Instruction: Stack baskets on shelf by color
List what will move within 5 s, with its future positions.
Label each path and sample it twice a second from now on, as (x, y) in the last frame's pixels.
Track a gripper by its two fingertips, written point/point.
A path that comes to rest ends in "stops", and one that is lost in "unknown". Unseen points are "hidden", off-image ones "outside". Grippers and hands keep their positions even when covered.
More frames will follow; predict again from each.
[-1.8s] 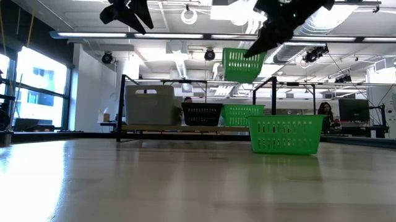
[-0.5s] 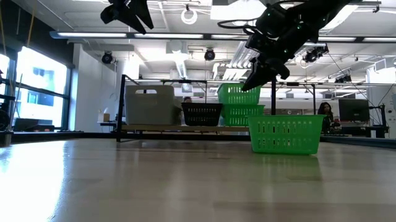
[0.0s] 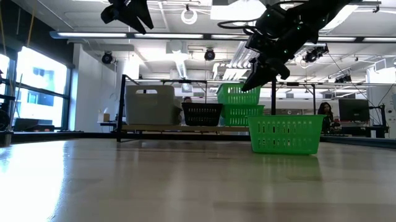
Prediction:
green slotted basket: (239, 95) (240, 96) (241, 101) (242, 108) (243, 114) stops
robot's left gripper: (146, 33)/(152, 29) (146, 33)/(152, 29) (146, 33)/(152, 29) (146, 33)/(152, 29) (144, 31)/(149, 26) (104, 29)/(111, 22) (31, 6)/outside outside outside outside outside
robot's right gripper: (243, 92)/(243, 92) (244, 93)/(243, 93) (244, 93)/(243, 92) (246, 95)/(246, 95) (238, 82)/(238, 82) (230, 60)/(230, 61) (231, 45)/(231, 45) (243, 49)/(243, 50) (253, 57)/(253, 57) stops

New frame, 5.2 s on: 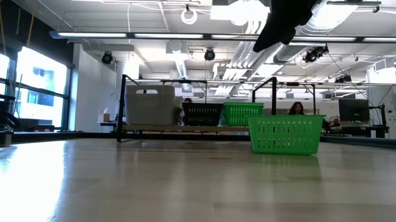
black slotted basket: hidden (57, 55) (131, 81) (149, 76) (166, 71) (184, 66) (183, 65) (183, 64) (187, 66) (190, 75) (200, 69)
robot's left gripper: outside (44, 67)/(44, 67) (124, 73)/(125, 73) (157, 75)/(157, 75) (160, 75)/(161, 75) (160, 69)/(160, 69) (159, 62)/(160, 62) (161, 62)/(161, 62) (166, 59)/(168, 58) (163, 61)/(173, 56) (162, 47)/(169, 41)
robot's right gripper: (255, 50)/(255, 50) (268, 36)/(267, 37) outside outside (218, 30)/(212, 33) (199, 19)/(194, 22) (190, 47)/(187, 48) (190, 59)/(189, 58) (195, 65)/(195, 64) (197, 66)/(197, 66) (204, 60)/(204, 60)

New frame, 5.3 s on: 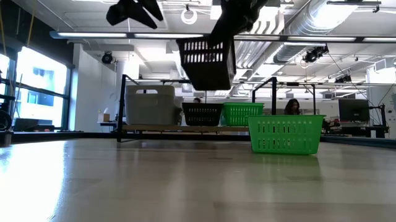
black slotted basket: (207, 63) (219, 59) (219, 64) (206, 81) (202, 96) (202, 101) (203, 102) (203, 102) (204, 108) (205, 113) (205, 113)
robot's left gripper: (157, 28)/(162, 22) (150, 15)/(154, 10) (146, 20)/(151, 16) (142, 27)/(148, 25) (141, 29)/(147, 27) (141, 29)/(147, 27) (141, 29)/(147, 27) (142, 29)/(148, 27) stops
robot's right gripper: (208, 46)/(208, 46) (228, 26)/(228, 26) (220, 50)/(220, 50) (209, 74)/(209, 74) (206, 89)/(206, 89) (207, 93)/(207, 92) (203, 84)/(203, 82) (204, 83)/(204, 82) (210, 92)/(211, 92) (215, 70)/(216, 71) (247, 64)/(249, 66)

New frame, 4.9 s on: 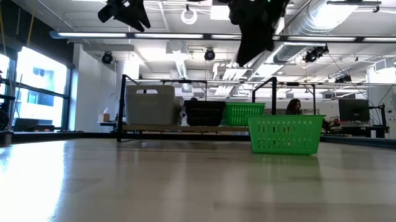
robot's left gripper: (144, 31)/(149, 28) (145, 30)/(150, 27) (145, 30)/(150, 27) (145, 30)/(150, 27) (145, 30)/(150, 27) (145, 30)/(150, 27) (145, 30)/(150, 27) (145, 30)/(150, 27) (145, 30)/(150, 27) (148, 28)/(151, 25) (155, 6)/(157, 0)
robot's right gripper: (237, 63)/(239, 65) (287, 62)/(288, 63) (352, 56)/(353, 56) outside outside outside outside outside outside outside (355, 53)/(355, 53)

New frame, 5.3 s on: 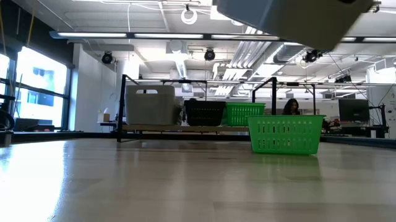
gray plastic bin: (298, 5) (228, 14) (191, 54) (184, 56) (177, 57) (172, 52) (169, 45) (166, 39) (160, 35) (153, 32) (155, 40)
robot's left gripper: outside outside outside (154, 7)/outside (165, 43)/(158, 44) (154, 63)/(145, 67) (153, 59)/(151, 61) (151, 55)/(151, 55) (145, 37)/(145, 37) (137, 35)/(137, 35) (135, 31)/(135, 31)
robot's right gripper: (294, 35)/(294, 35) (234, 37)/(234, 37) (211, 72)/(211, 72) (205, 77)/(205, 77) (202, 76)/(202, 76) (196, 69)/(196, 69) (200, 49)/(200, 49) (197, 46)/(199, 47) (189, 36)/(201, 46) (192, 13)/(203, 25) outside/(214, 4)

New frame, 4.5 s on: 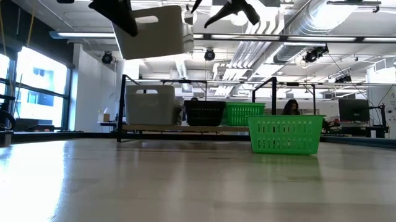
gray plastic bin: (153, 32) (155, 40) (157, 48) (155, 67) (157, 82) (157, 88) (156, 86) (157, 84) (157, 88) (156, 95) (156, 99)
robot's left gripper: (137, 35)/(137, 35) (135, 31)/(135, 31) (143, 48)/(143, 48) (142, 64)/(142, 64) (142, 77)/(142, 77) (142, 83)/(142, 83) (146, 72)/(146, 72) (146, 78)/(146, 78) (148, 78)/(146, 78) (146, 73)/(143, 72) (149, 41)/(147, 35)
robot's right gripper: (192, 13)/(203, 25) outside/(214, 4) outside outside outside outside outside outside outside outside outside/(249, 9)

